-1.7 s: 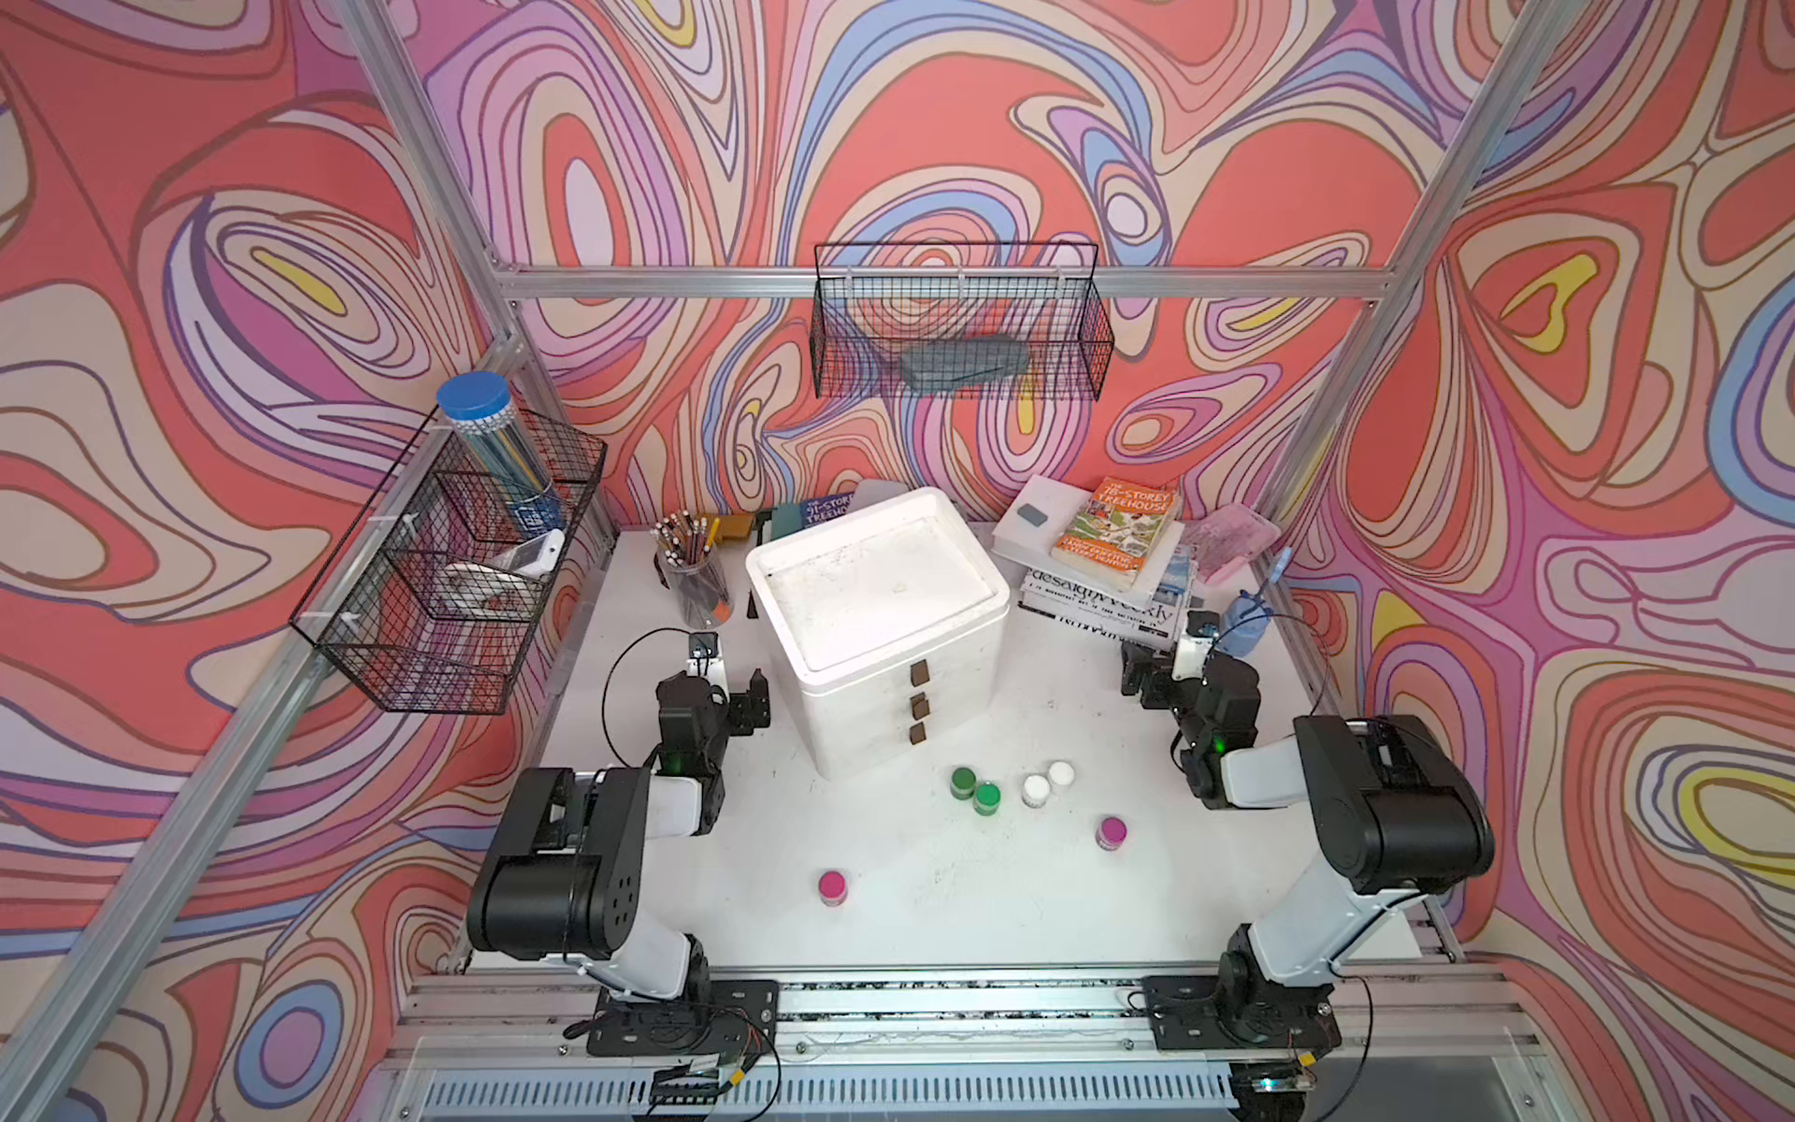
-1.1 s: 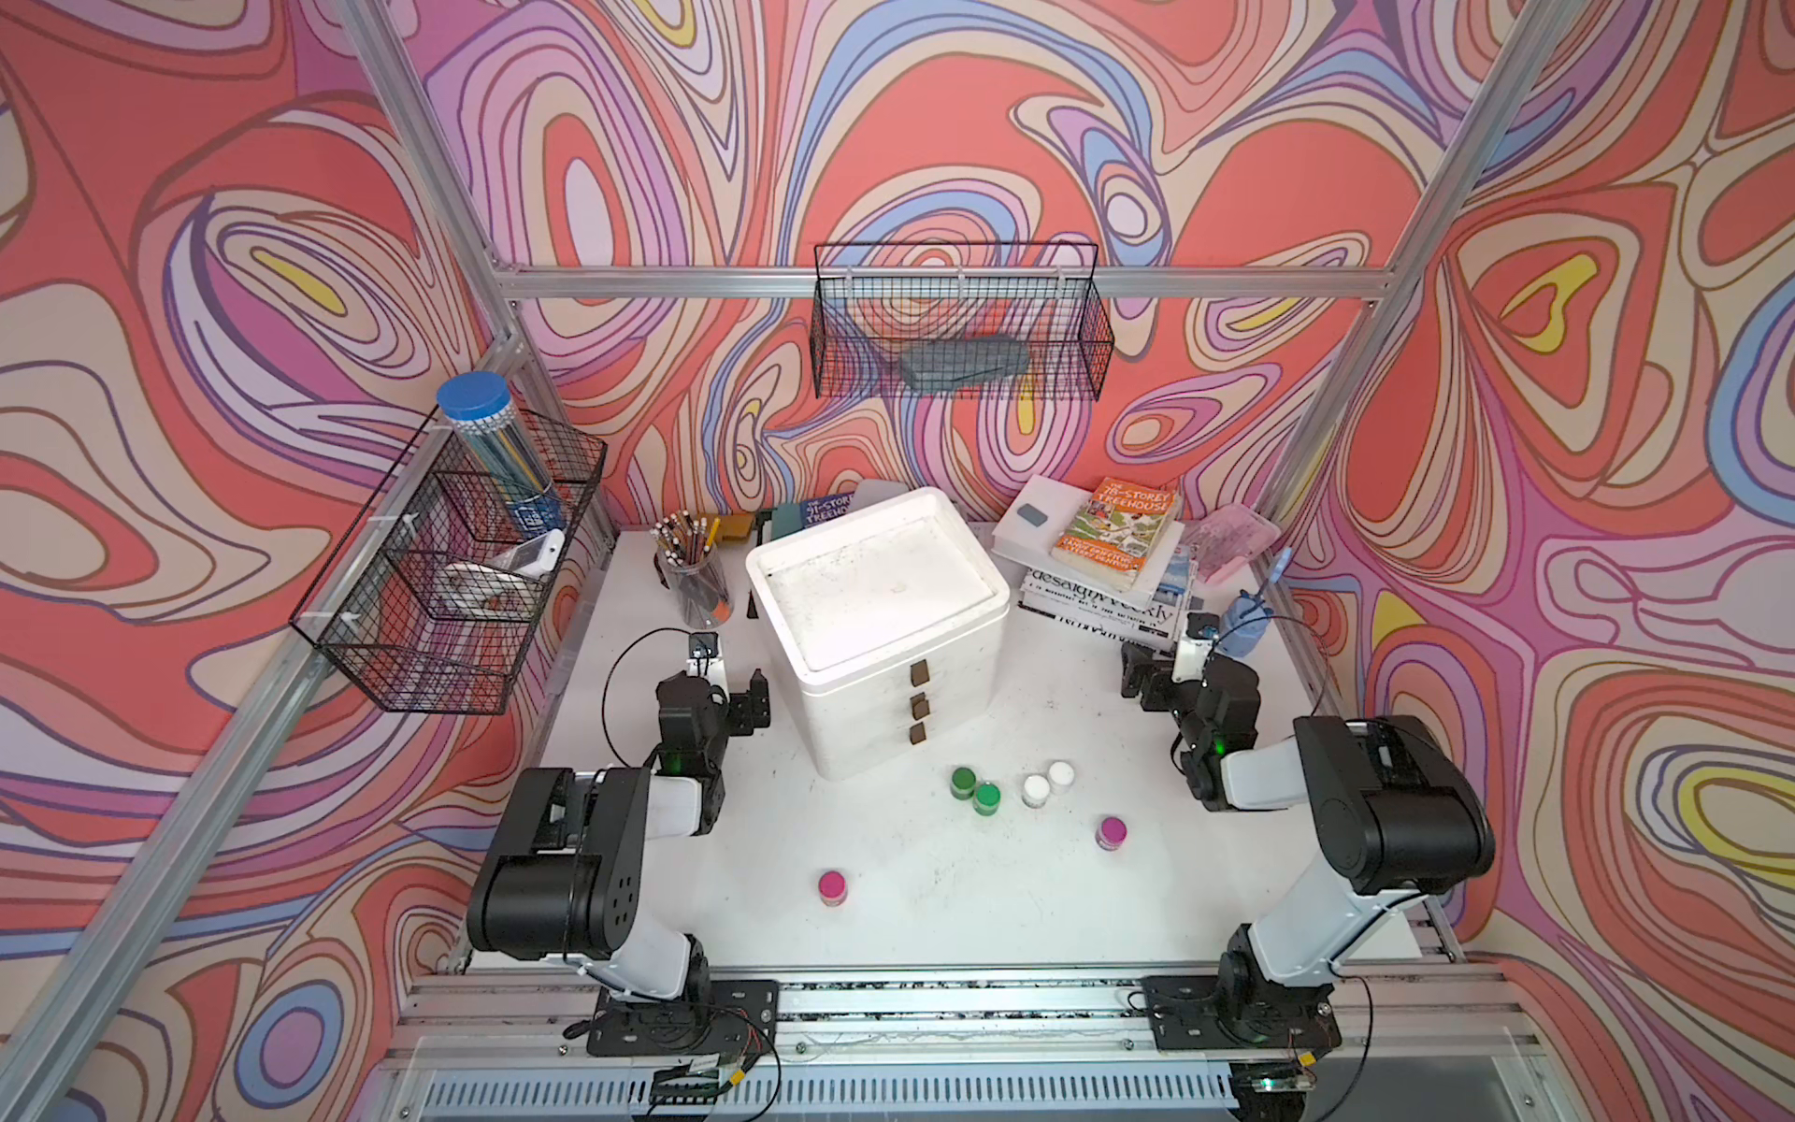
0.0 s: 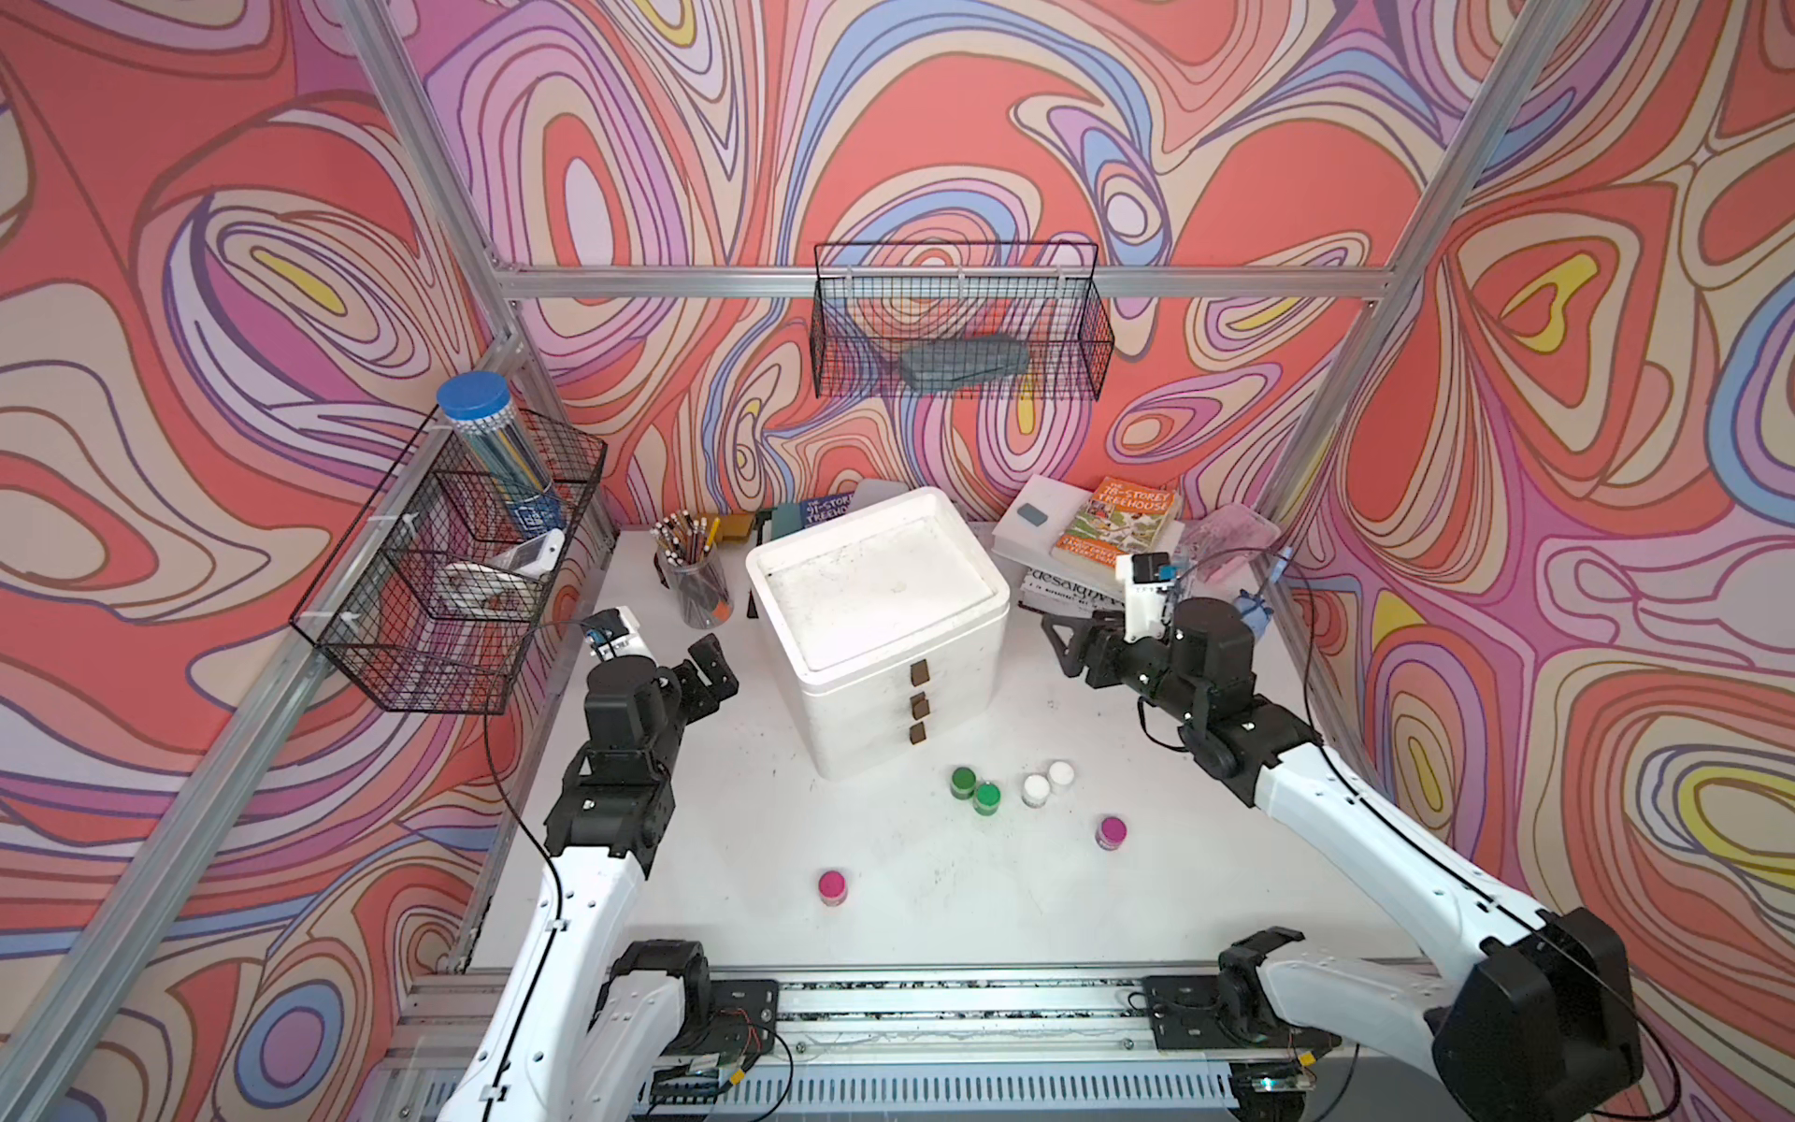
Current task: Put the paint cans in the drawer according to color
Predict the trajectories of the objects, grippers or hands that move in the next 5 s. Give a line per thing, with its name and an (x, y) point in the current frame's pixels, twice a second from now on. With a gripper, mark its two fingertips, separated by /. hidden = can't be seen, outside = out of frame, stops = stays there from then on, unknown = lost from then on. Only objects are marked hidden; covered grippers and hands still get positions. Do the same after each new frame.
white drawer cabinet: (883, 628) (883, 628) (891, 627) (923, 620) stops
robot's left gripper: (645, 672)/(712, 640) (727, 709)/(776, 678) (804, 696)/(845, 673) (836, 679)/(876, 659) (795, 667)/(843, 647) (793, 671)/(843, 652) (814, 673)/(869, 661) (829, 663)/(880, 653) (831, 657)/(883, 647) (801, 668)/(858, 660) (802, 683)/(857, 673)
robot's right gripper: (1047, 621)/(1091, 616) (948, 711)/(988, 691) (946, 711)/(986, 694) (948, 706)/(987, 689) (950, 702)/(983, 691) (963, 705)/(965, 705) (967, 720)/(968, 719) (978, 753)/(979, 753) (989, 786)/(1002, 776) (1030, 781)/(1097, 784) (1091, 828)/(1152, 846)

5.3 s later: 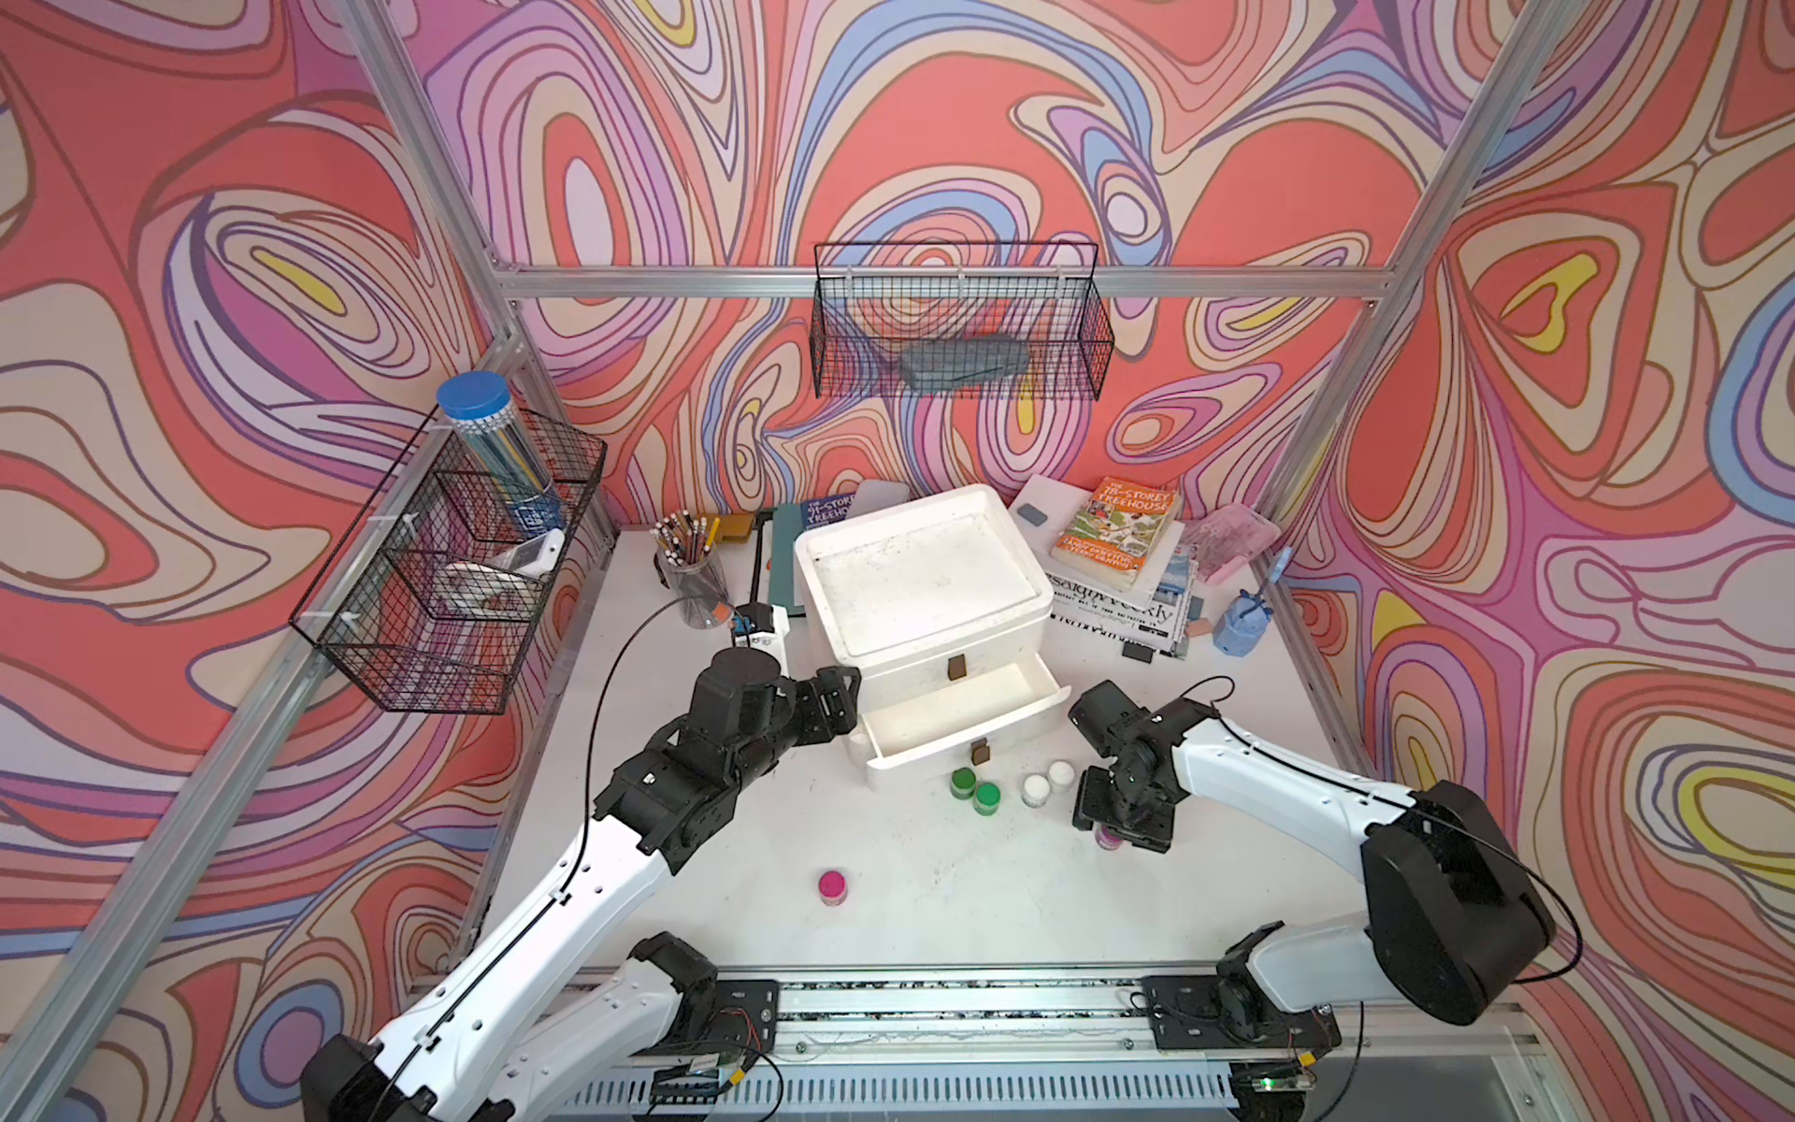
magenta paint can: (1111, 833) hidden hidden hidden hidden hidden hidden hidden hidden hidden (956, 726)
robot's left gripper: (802, 683)/(856, 674) (803, 682)/(856, 676) (883, 709)/(929, 752) (918, 727)/(953, 771) (924, 755)/(947, 787) (949, 785)/(965, 814) (952, 794)/(972, 840) (850, 725)/(906, 753) (821, 721)/(881, 726) (830, 699)/(885, 696) (828, 694)/(882, 690)
robot's right gripper: (1085, 827)/(1134, 842) (1103, 841)/(1128, 849) (1114, 824)/(1140, 831) (1130, 798)/(1157, 806) (1142, 792)/(1169, 801) (1131, 739)/(1158, 744) (1085, 706)/(1110, 704) (1004, 722)/(1026, 713) (991, 695)/(1014, 687) (996, 707)/(1017, 696) (965, 730)/(980, 711)

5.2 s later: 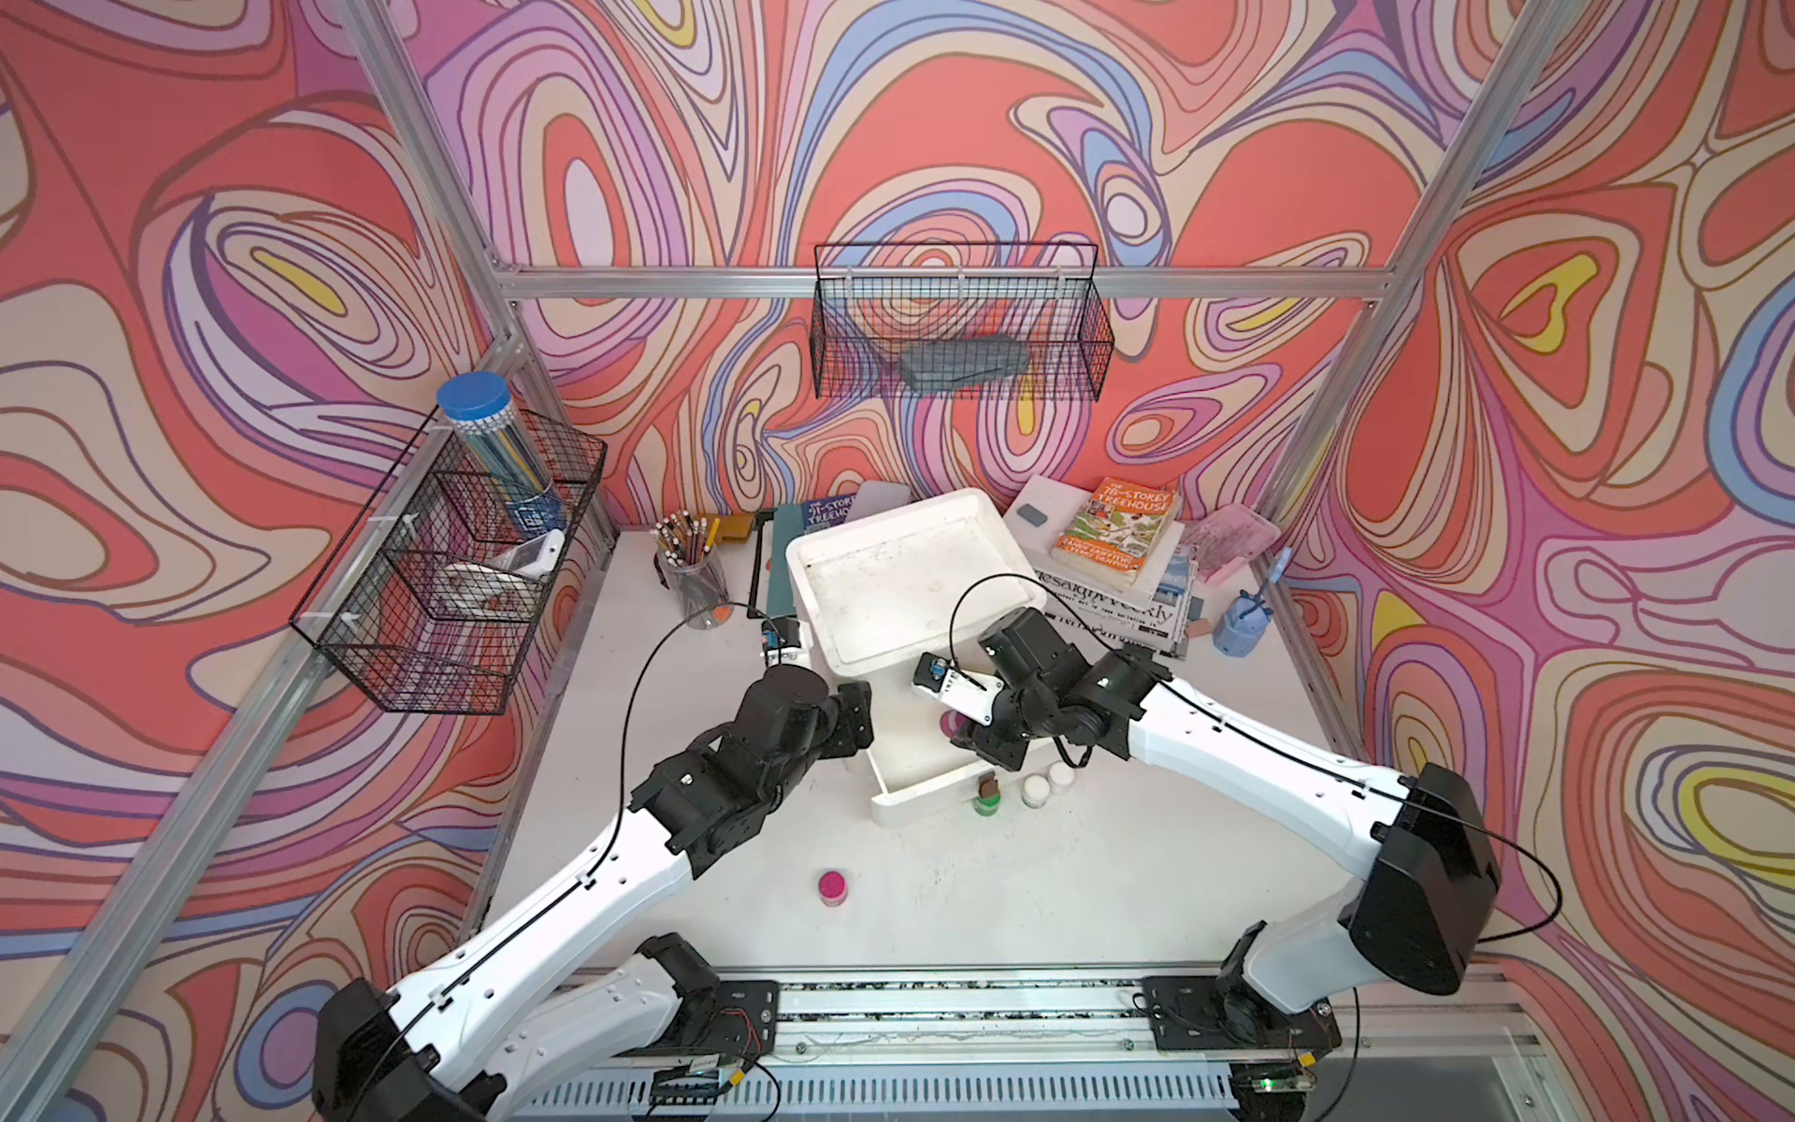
magenta paint can: (956, 726) (926, 739) (925, 749) stops
robot's left gripper: (812, 694)/(865, 686) (756, 718)/(809, 702) (736, 733)/(789, 714) (730, 745)/(785, 726) (759, 801)/(808, 790) (787, 877)/(841, 874) (806, 882)/(853, 885) (824, 883)/(850, 887) (818, 872)/(836, 875) (841, 769)/(859, 777) (986, 711)/(994, 729)
robot's right gripper: (956, 739)/(964, 716) (932, 752)/(931, 727) (935, 765)/(930, 731) (933, 777)/(924, 715) (945, 765)/(959, 706) (1033, 693)/(1092, 680) (1077, 698)/(1137, 699) (1089, 695)/(1146, 697) (1095, 692)/(1148, 695) (1125, 684)/(1174, 696) (1132, 707)/(1176, 725)

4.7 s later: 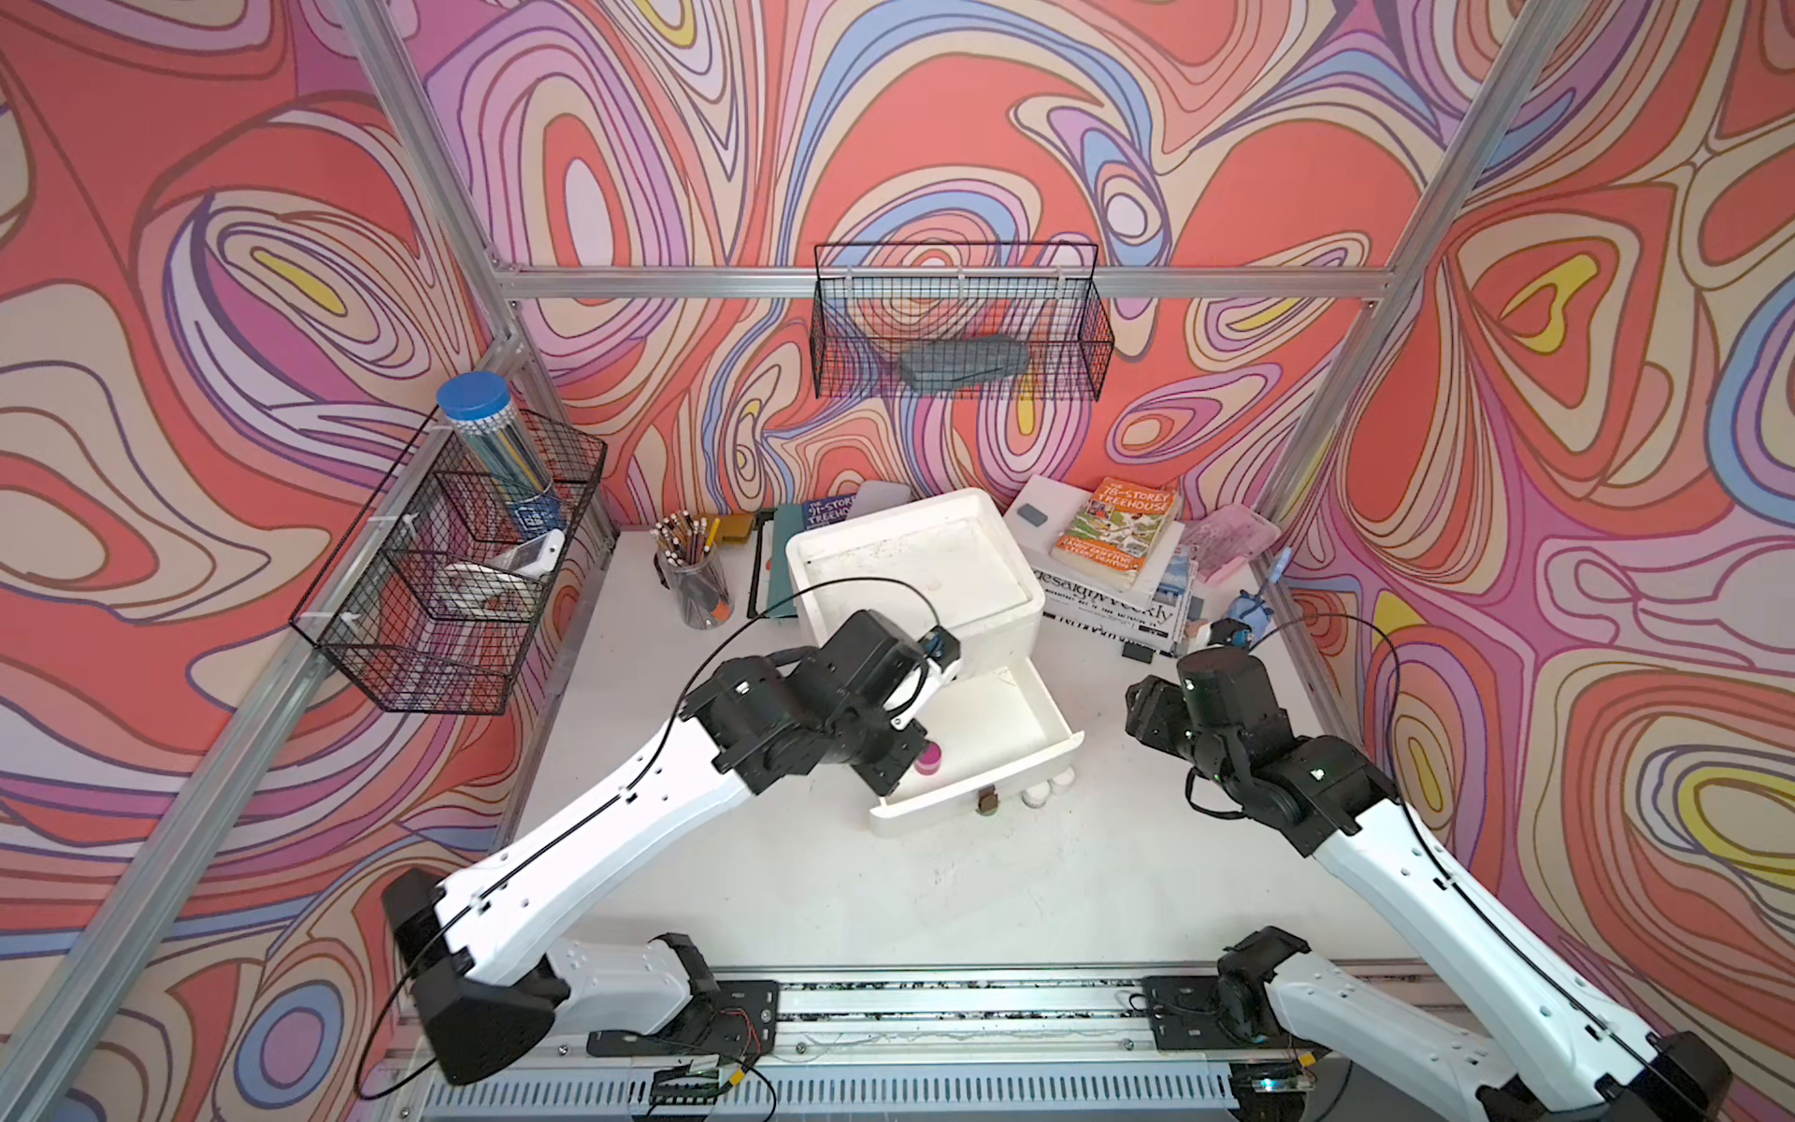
white drawer cabinet: (926, 651) (926, 651) (926, 651) (926, 651) (926, 651) (926, 651) (923, 644) (918, 631) (913, 618) stops
magenta paint can: (926, 757) (926, 757) (926, 757) (926, 757) (926, 757) (926, 757) (921, 742) (907, 722) (897, 710) hidden hidden
pink paint can: hidden hidden hidden hidden (1001, 732) (1001, 732) (997, 719) (983, 701) (973, 690) hidden hidden
robot's left gripper: (904, 732)/(918, 746) (1002, 722)/(1007, 739) (1007, 727)/(1011, 744) (1014, 699)/(1026, 736) (896, 560)/(958, 594) (764, 600)/(837, 588) (790, 631)/(848, 614) (812, 618)/(845, 606) stops
robot's right gripper: (1131, 693)/(1177, 710) (1144, 712)/(1188, 732) (1155, 721)/(1198, 742) (1153, 726)/(1204, 745) (1070, 767)/(1109, 767) (982, 812)/(1018, 795) (964, 781)/(1003, 769) (935, 778)/(973, 767) (892, 733)/(930, 723) (878, 702)/(916, 694) (880, 714)/(920, 699)

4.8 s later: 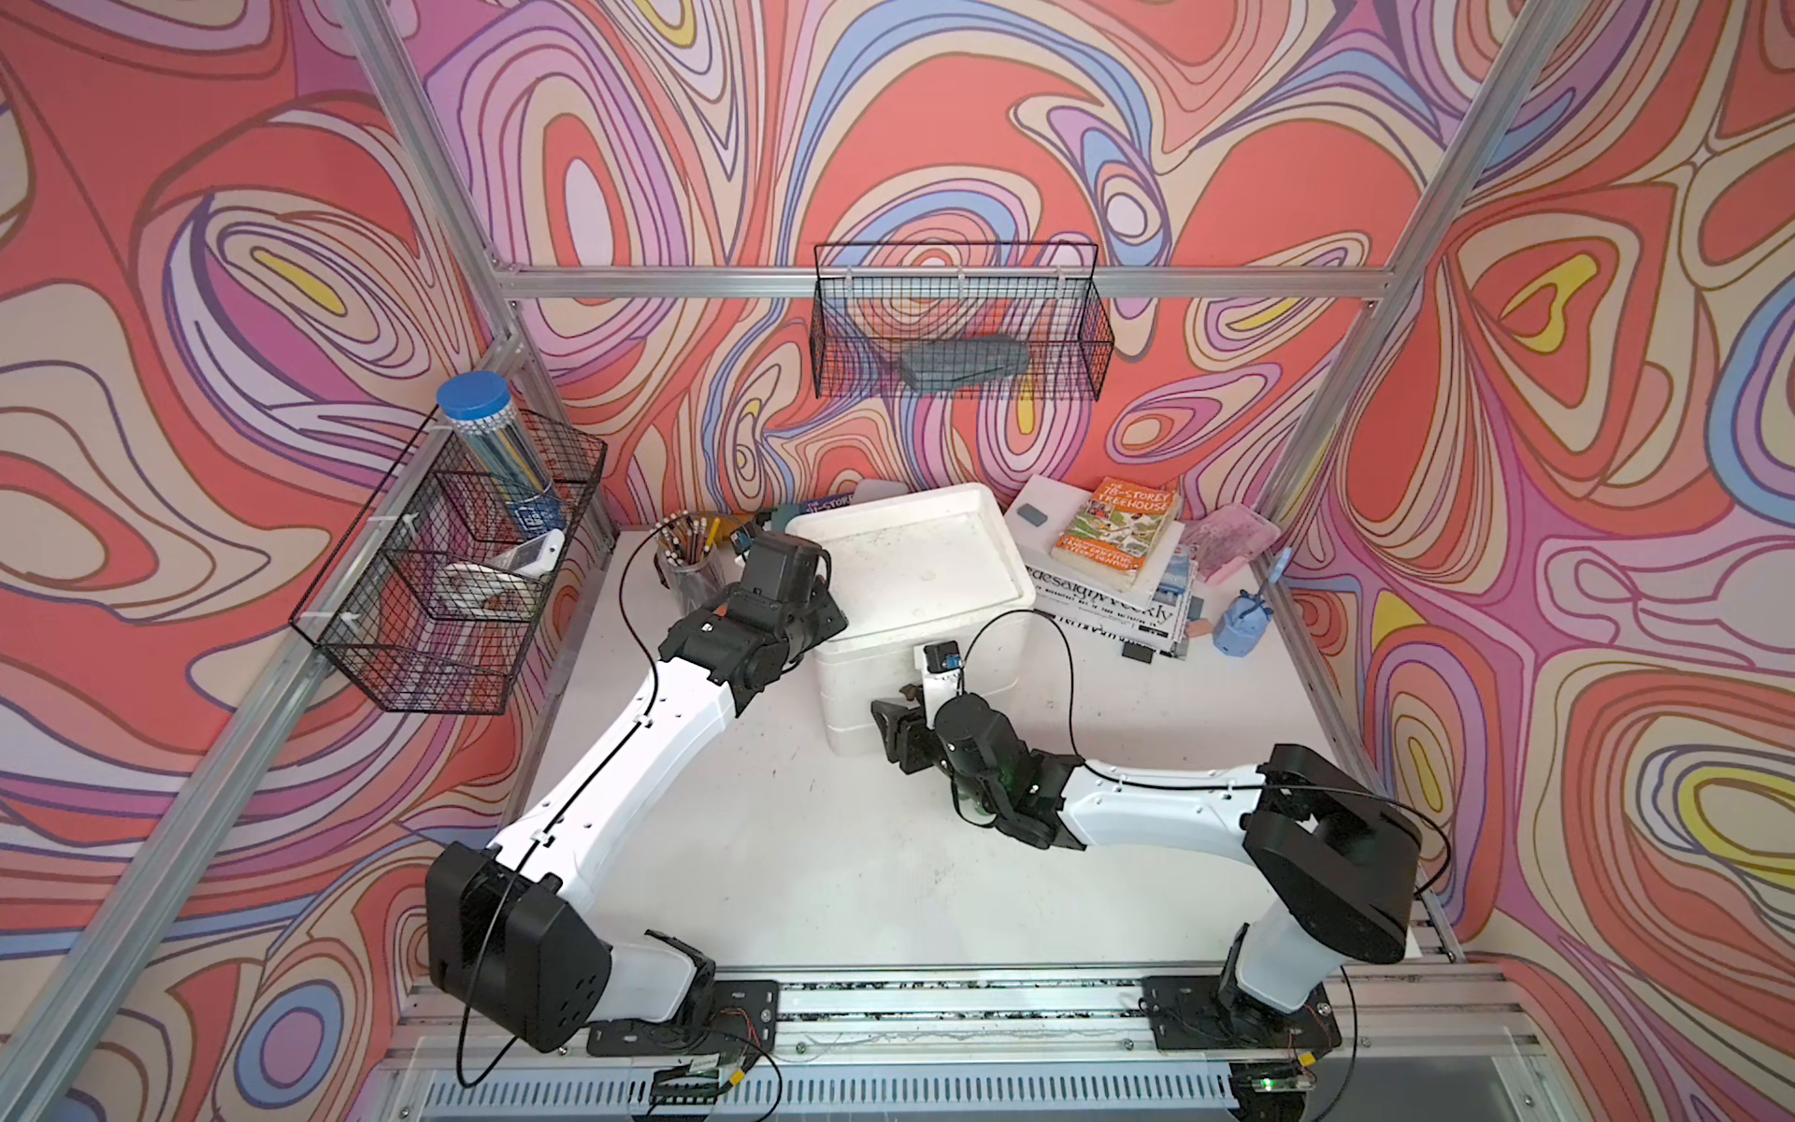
robot's right gripper: (875, 706)/(914, 694) (910, 701)/(957, 685) (941, 672)/(991, 667) (926, 670)/(971, 661) (933, 676)/(944, 674) (942, 682)/(945, 681) (950, 713)/(952, 712) (957, 752)/(959, 751) (965, 777)/(967, 775) (969, 792)/(972, 790) (995, 802)/(1037, 772)

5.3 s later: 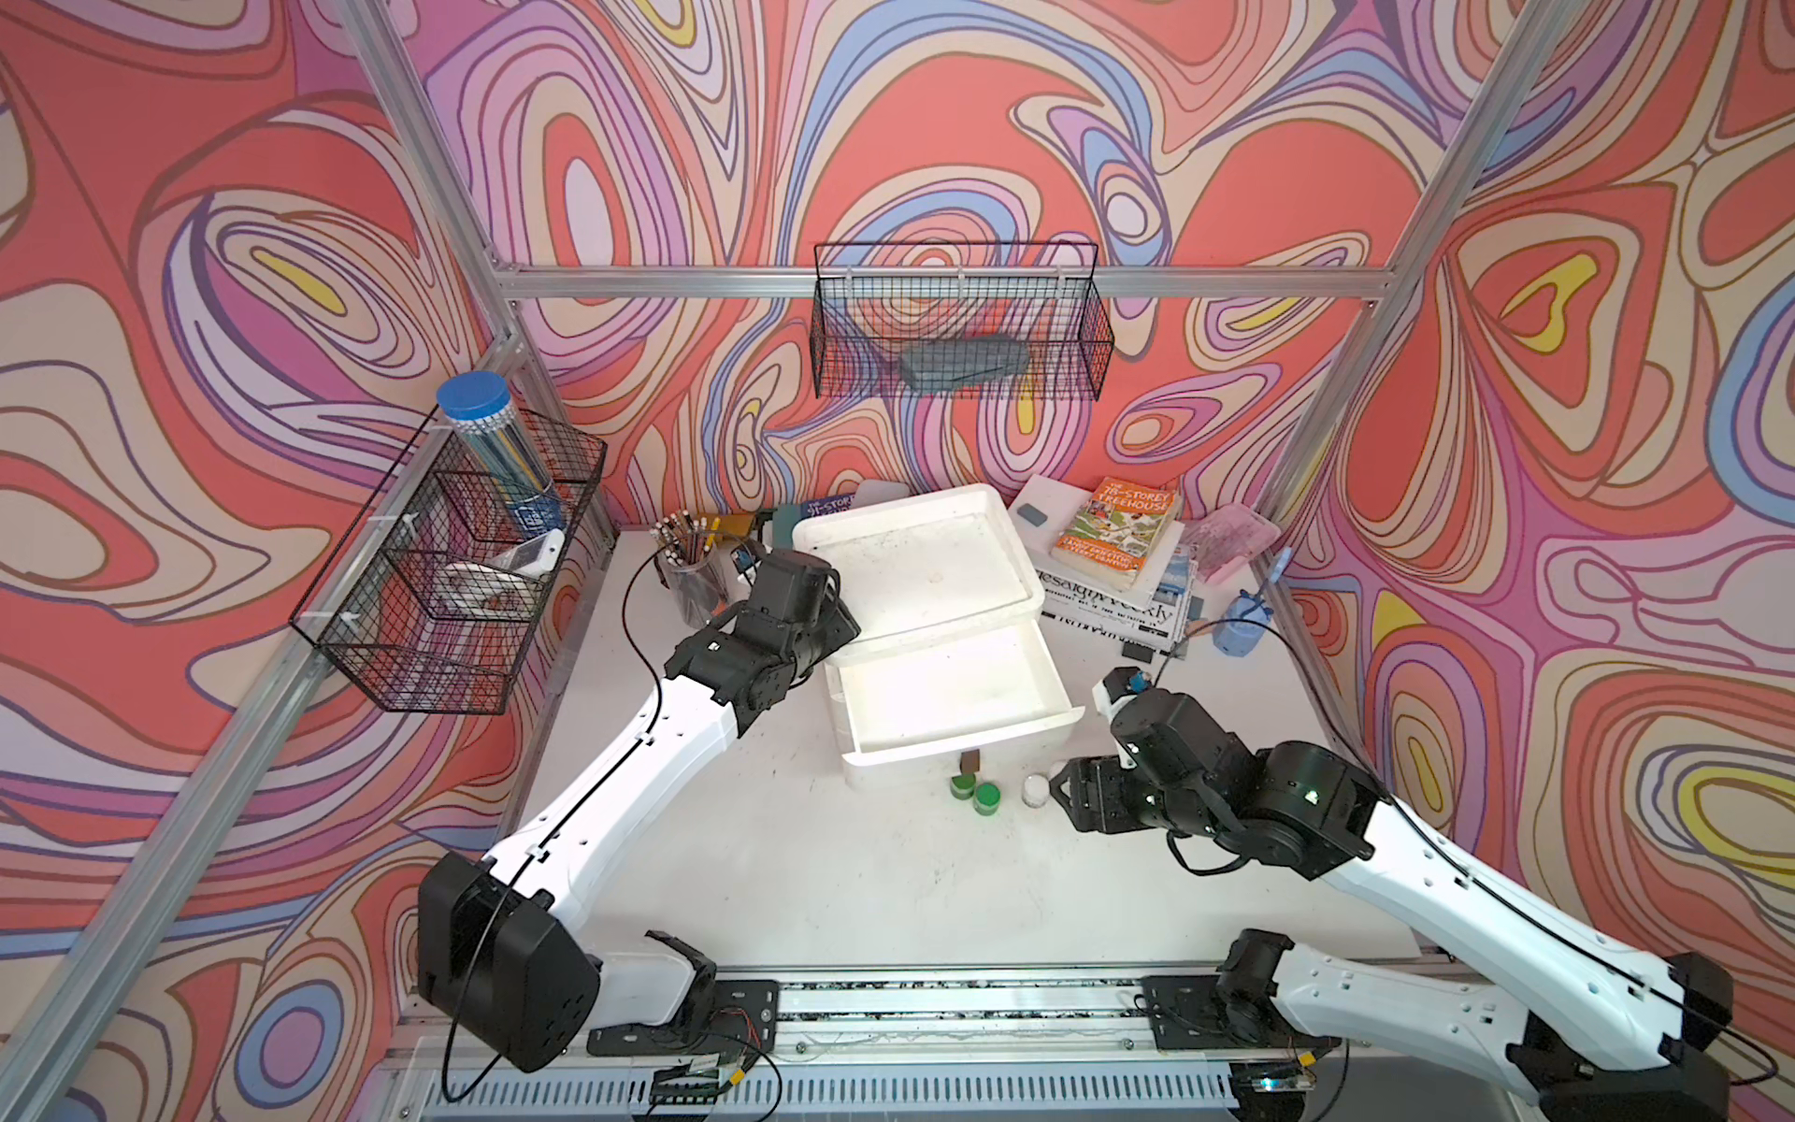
robot's right gripper: (1056, 787)/(1111, 781) (1105, 806)/(1153, 831) (1067, 773)/(1111, 805) (1055, 758)/(1094, 780) (1064, 778)/(1095, 793) (1067, 788)/(1101, 802) (1077, 795)/(1101, 804) (1126, 760)/(1152, 766) (1083, 620)/(1111, 618) (999, 673)/(1025, 666) (986, 704)/(1010, 695)

